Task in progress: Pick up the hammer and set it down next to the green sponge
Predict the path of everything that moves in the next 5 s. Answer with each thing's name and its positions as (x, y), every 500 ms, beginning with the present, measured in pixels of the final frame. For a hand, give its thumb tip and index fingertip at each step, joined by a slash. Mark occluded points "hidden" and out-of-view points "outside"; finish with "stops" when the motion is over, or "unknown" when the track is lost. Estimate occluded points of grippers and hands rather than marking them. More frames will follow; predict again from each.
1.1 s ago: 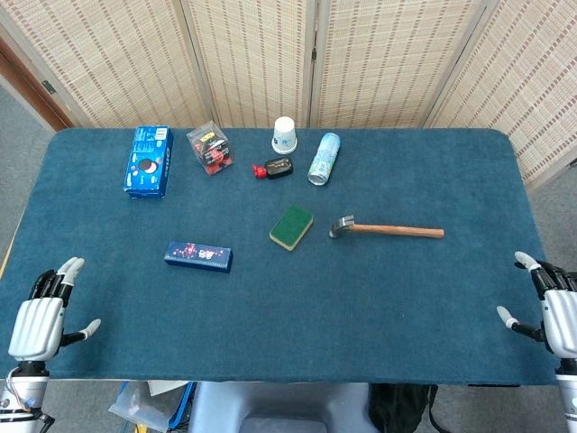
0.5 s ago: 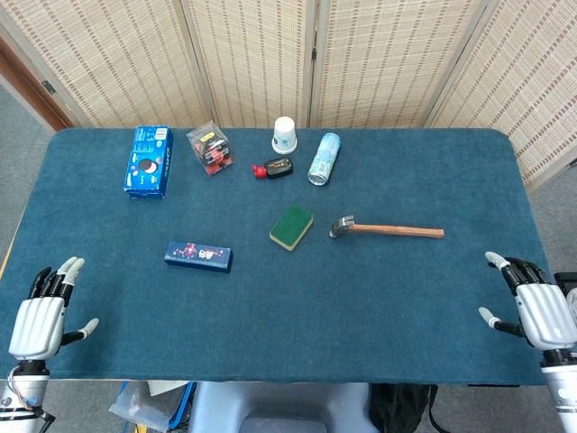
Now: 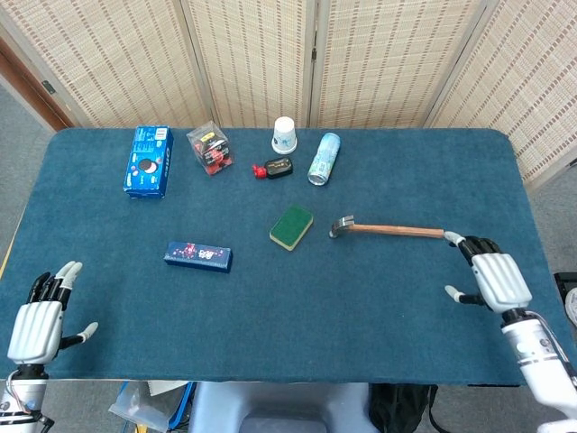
claw hammer with wooden handle: (383, 229) (383, 229) (383, 229) (383, 229) (383, 229) (383, 229) (383, 228) (384, 230) (385, 222) (379, 219) (361, 215)
left robot hand: (96, 324)/(80, 263) (90, 329)/(72, 269) (88, 330)/(70, 271) (83, 333)/(64, 274) (78, 336)/(59, 277) (80, 339)/(61, 281) (81, 340)/(63, 281) (81, 342)/(63, 283) (81, 344)/(63, 286) (82, 346)/(64, 287) (79, 349)/(62, 290)
right robot hand: (446, 288)/(445, 234) (405, 253)/(398, 214) (380, 244)/(373, 213) (367, 244)/(362, 216) (358, 243)/(354, 218) (358, 238)/(354, 219) (359, 234)/(354, 220) (357, 231)/(352, 219) (354, 226)/(350, 215) (347, 223)/(342, 211) (331, 218)/(327, 207)

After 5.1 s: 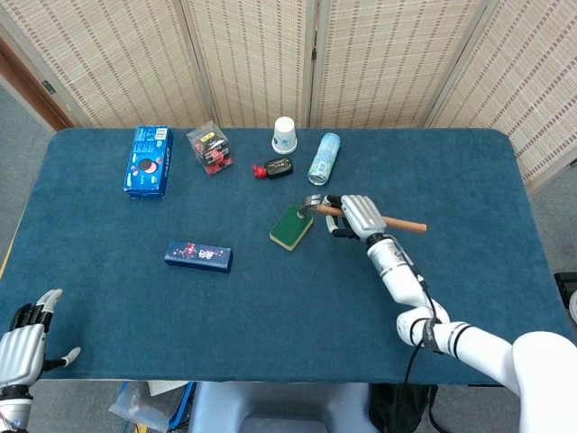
claw hammer with wooden handle: (358, 215) (350, 216) (347, 214) (345, 213) (346, 215) (344, 218) (356, 210) (378, 216) (384, 231) (376, 234) (370, 244)
left robot hand: (78, 349)/(61, 290) (79, 350)/(61, 292) (80, 351)/(62, 293) (81, 352)/(64, 294) (83, 354)/(67, 295) (81, 354)/(64, 296) (82, 353)/(66, 294) (86, 351)/(71, 292) (89, 351)/(73, 292) (86, 352)/(71, 293) (85, 345)/(70, 286)
right robot hand: (328, 217)/(324, 206) (319, 218)/(316, 207) (316, 216)/(313, 205) (316, 214)/(312, 202) (317, 216)/(314, 204) (315, 220)/(313, 207) (329, 211)/(326, 198) (350, 215)/(346, 202) (355, 231)/(350, 218) (346, 238)/(343, 205) (373, 233)/(373, 187)

